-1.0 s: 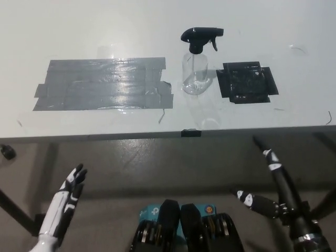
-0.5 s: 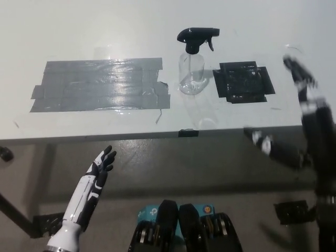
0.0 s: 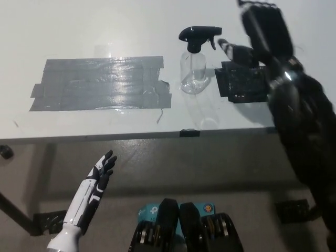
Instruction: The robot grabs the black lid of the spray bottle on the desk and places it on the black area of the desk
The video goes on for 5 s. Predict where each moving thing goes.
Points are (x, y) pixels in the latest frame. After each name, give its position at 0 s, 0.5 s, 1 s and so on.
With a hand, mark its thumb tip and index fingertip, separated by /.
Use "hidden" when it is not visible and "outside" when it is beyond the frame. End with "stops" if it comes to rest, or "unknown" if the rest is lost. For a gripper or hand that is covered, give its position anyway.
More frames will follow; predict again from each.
black spray lid with tube: (200, 39) (200, 39) (200, 39) (200, 39) (200, 30) (196, 8) hidden (275, 43) (270, 65) (268, 74) (268, 75)
left robot hand: (107, 175)/(111, 151) (104, 176)/(108, 152) (102, 175)/(106, 152) (102, 174)/(106, 151) (106, 172)/(109, 148) (109, 170)/(111, 146) (110, 170)/(111, 147) (109, 170)/(109, 147) (109, 168)/(108, 145) (108, 163)/(108, 140) (110, 152)/(110, 129)
right robot hand: (219, 40)/(237, 0) (209, 51)/(209, 1) (205, 55)/(197, 1) (207, 44)/(199, 15) (207, 36)/(198, 12) outside outside (271, 52)/(269, 28) (259, 69)/(275, 47) (259, 56)/(281, 34) outside

